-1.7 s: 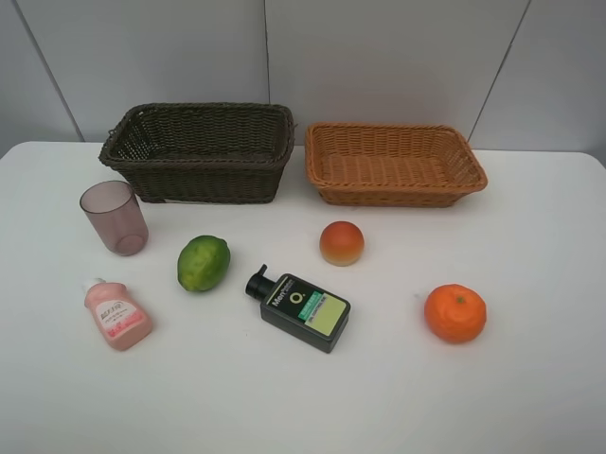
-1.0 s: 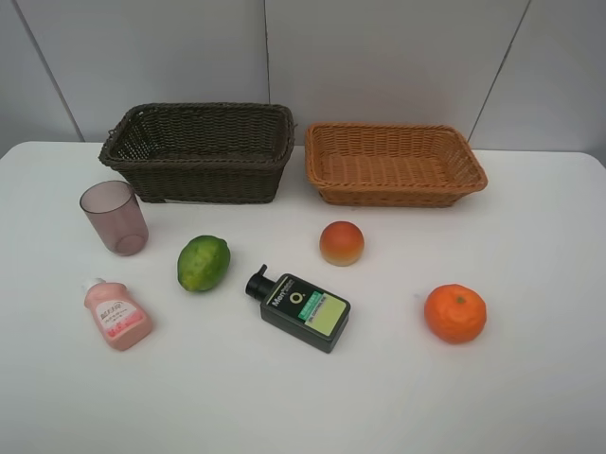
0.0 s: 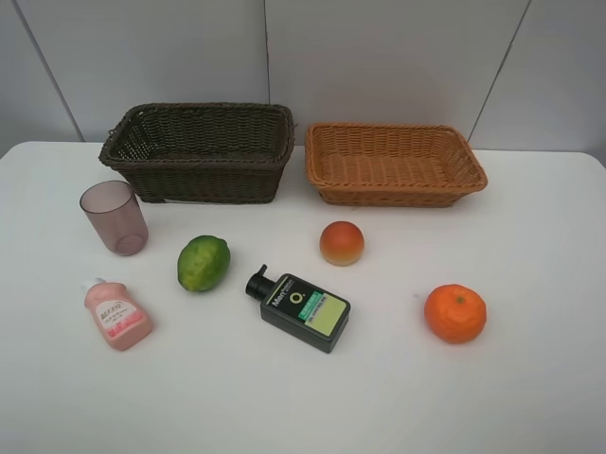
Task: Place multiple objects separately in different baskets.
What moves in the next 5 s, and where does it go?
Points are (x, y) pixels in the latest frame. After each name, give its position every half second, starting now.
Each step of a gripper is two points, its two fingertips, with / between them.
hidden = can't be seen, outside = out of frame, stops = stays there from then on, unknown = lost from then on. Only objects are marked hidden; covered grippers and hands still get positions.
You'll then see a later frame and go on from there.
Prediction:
orange tangerine: (455, 313) (455, 313) (455, 313) (455, 313) (455, 313) (454, 313) (453, 313) (452, 313) (452, 314) (452, 300) (444, 231)
right gripper: outside outside (548, 260)/(587, 265) (441, 263)/(521, 269) (414, 292)/(494, 304) (409, 306)/(488, 321) (406, 310)/(484, 328) (409, 315)/(481, 331) (412, 320)/(477, 335) (414, 312)/(477, 322) (408, 247)/(471, 247)

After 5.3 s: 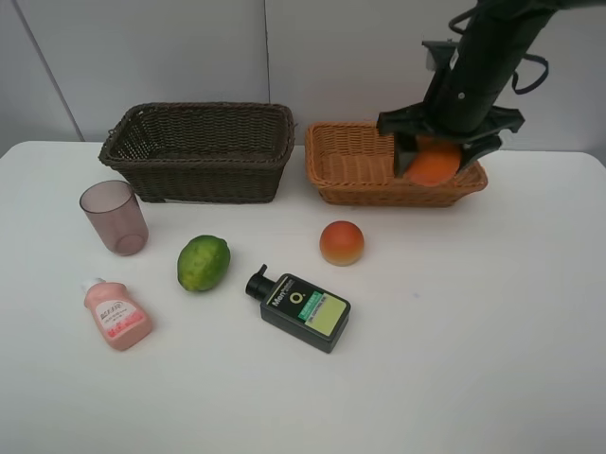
orange tangerine: (432, 160) (390, 138) (375, 150) (367, 170) hidden hidden hidden hidden (352, 172) stops
right gripper: (398, 176)/(459, 172) (363, 148)/(411, 144) (349, 159)/(396, 156) (346, 159)/(402, 157) (333, 180)/(394, 181) (319, 203)/(385, 207) (308, 223)/(377, 230) (310, 236)/(375, 241) (315, 247)/(371, 251) (321, 249)/(365, 251) (324, 246)/(368, 245)

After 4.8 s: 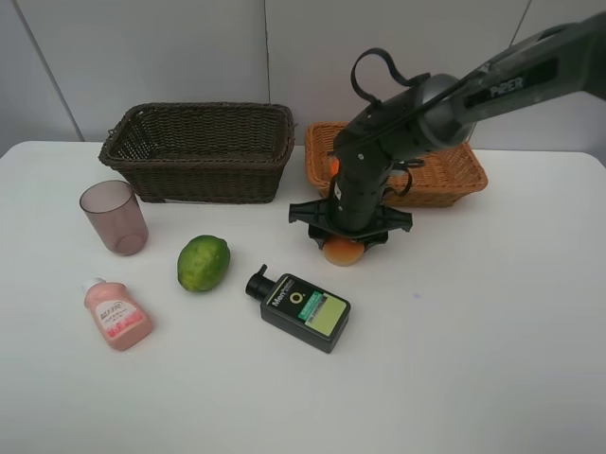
red-yellow peach: (344, 243) (352, 233) (362, 221) (403, 170) (419, 142) (410, 147) (404, 158) (395, 165) stops
right gripper: (321, 249)/(365, 251) (328, 241)/(374, 237) (336, 233)/(385, 219) (378, 178)/(427, 169) (395, 148)/(441, 143) (387, 153)/(431, 149) (383, 159)/(431, 154) (377, 159)/(434, 151) (331, 237)/(379, 203) (290, 296)/(334, 248) (270, 322)/(313, 274)

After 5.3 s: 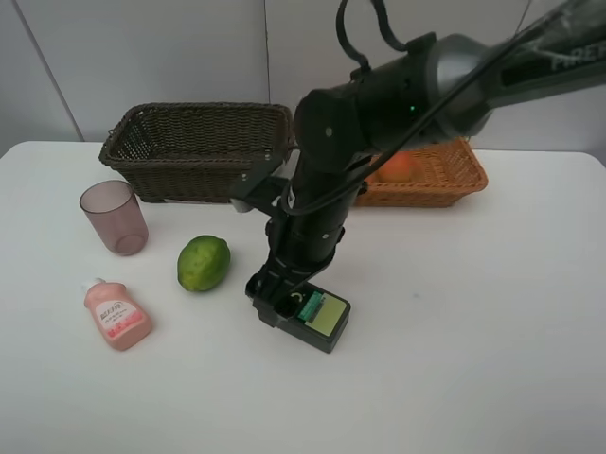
black pump bottle: (301, 309) (301, 309) (301, 309) (301, 309) (300, 311) (300, 311) (296, 302) (260, 226) (222, 96) (227, 68) (235, 116)
right gripper: (272, 326)/(313, 280) (271, 332)/(312, 285) (271, 338)/(311, 289) (271, 340)/(311, 291) (277, 334)/(306, 293) (278, 332)/(305, 294) (275, 322)/(302, 285) (233, 236)/(267, 203) (192, 97)/(236, 79) (200, 80)/(239, 69) (212, 133)/(249, 121)

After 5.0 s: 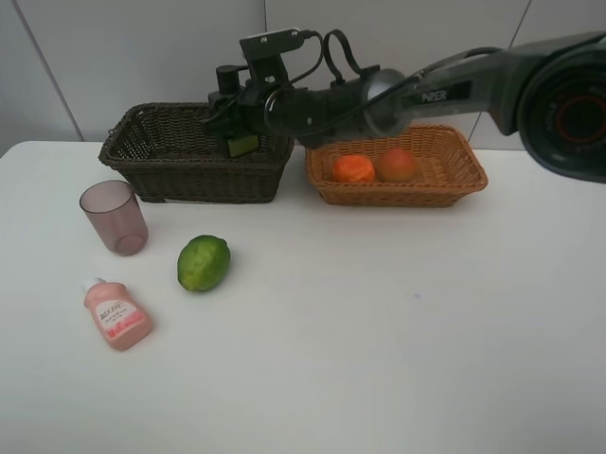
black pump bottle: (235, 116) (233, 127) (230, 138) (229, 144) stops
right gripper: (212, 133)/(249, 121) (210, 123)/(249, 112) (207, 112)/(249, 103) (273, 111)/(319, 104) (426, 123)/(479, 120) (548, 132)/(604, 132) outside outside outside outside outside

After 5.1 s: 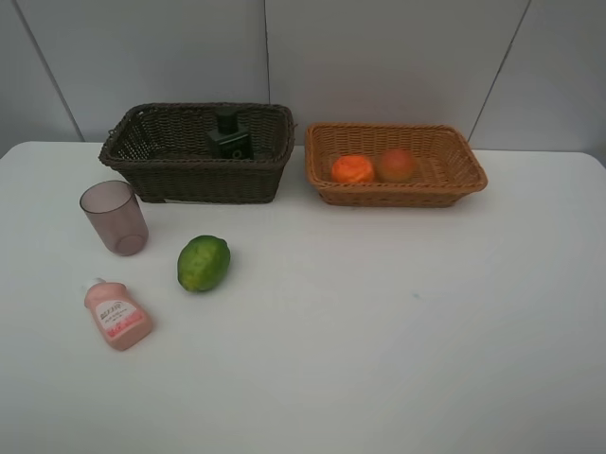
translucent pink cup: (115, 218) (115, 218) (115, 218) (115, 218) (115, 218) (115, 218) (116, 217) (118, 217) (122, 215) (120, 209) (116, 201)
left gripper: outside outside outside (69, 182)/(36, 167) (147, 200)/(88, 182) (162, 225)/(105, 204) (161, 230)/(112, 209) (154, 228)/(114, 208) (151, 227)/(116, 208) (146, 221)/(114, 202) (142, 214)/(110, 195)

